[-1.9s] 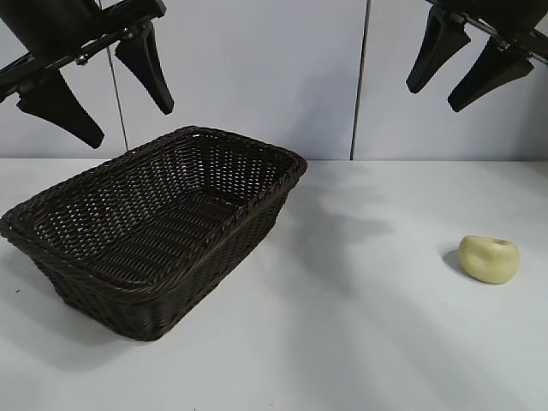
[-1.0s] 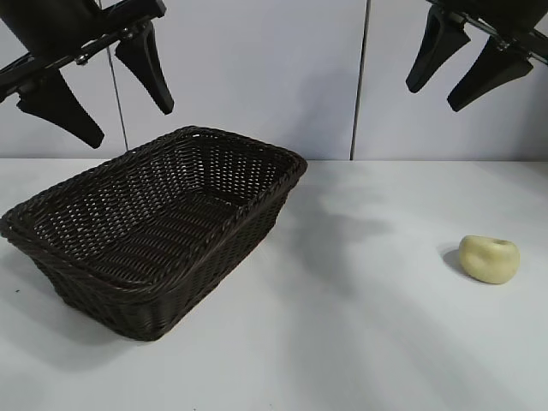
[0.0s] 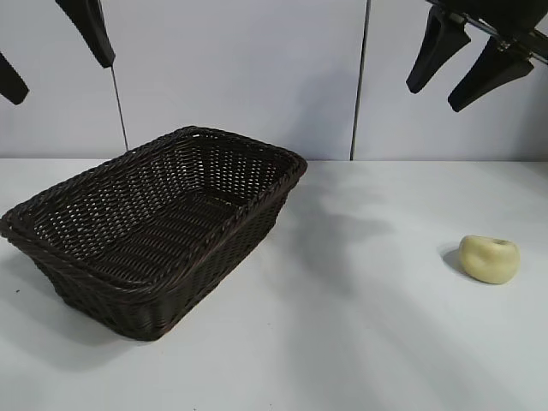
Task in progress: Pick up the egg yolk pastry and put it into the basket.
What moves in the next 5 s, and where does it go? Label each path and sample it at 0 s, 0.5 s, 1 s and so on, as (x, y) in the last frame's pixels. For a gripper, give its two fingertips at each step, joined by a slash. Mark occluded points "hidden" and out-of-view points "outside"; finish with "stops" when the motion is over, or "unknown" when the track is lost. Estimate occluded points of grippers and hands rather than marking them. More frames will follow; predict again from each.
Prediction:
dark brown wicker basket: (155, 228) (155, 228) (155, 228) (155, 228) (157, 230) (207, 192) (236, 198) (248, 227) (240, 226) (233, 226) (232, 231)
left gripper: (21, 98)/(109, 64) (1, 181)/(68, 147) (0, 220)/(64, 183) (18, 301)/(86, 239) (54, 290)/(69, 262) (83, 227)/(95, 214) (97, 204)/(113, 196) (128, 210)/(143, 204) (126, 214)/(141, 208) (122, 217)/(139, 212) (100, 206)/(159, 199)

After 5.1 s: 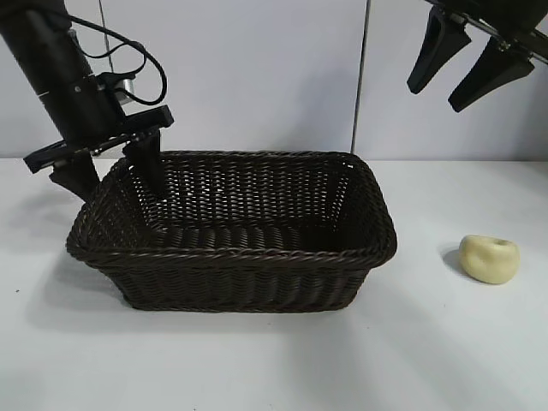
pale yellow egg yolk pastry: (489, 259) (489, 259) (489, 259) (489, 259) (489, 259) (489, 259) (489, 259) (489, 259) (489, 256) (492, 206) (414, 181)
left gripper: (96, 204)/(162, 197) (88, 121)/(146, 101) (93, 72)/(152, 40) (109, 92)/(166, 60) (116, 115)/(174, 83) (117, 114)/(174, 82) stops
right gripper: (413, 91)/(455, 110) (413, 91)/(455, 110) (413, 91)/(455, 110) (413, 91)/(455, 110) (428, 98)/(471, 113) (477, 121)/(522, 127) (514, 171)/(546, 178) (478, 217)/(546, 228) (481, 250)/(515, 252) (486, 206)/(515, 204) (408, 182)/(435, 179)

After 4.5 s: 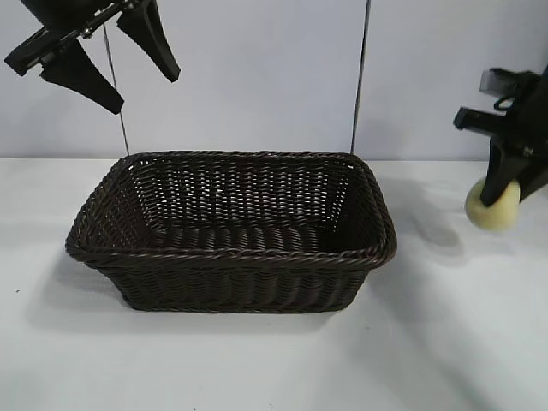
pale yellow egg yolk pastry: (492, 204) (411, 180) (329, 156) (269, 178) (271, 241) stops
right gripper: (486, 204)/(515, 202) (405, 181)/(432, 178) (323, 158)/(349, 155) (262, 180)/(288, 176) (250, 171)/(308, 178) (299, 104)/(358, 121) (354, 64)/(412, 85) (385, 43)/(443, 66) (386, 91)/(446, 113) (376, 92)/(435, 118) (375, 91)/(433, 118)

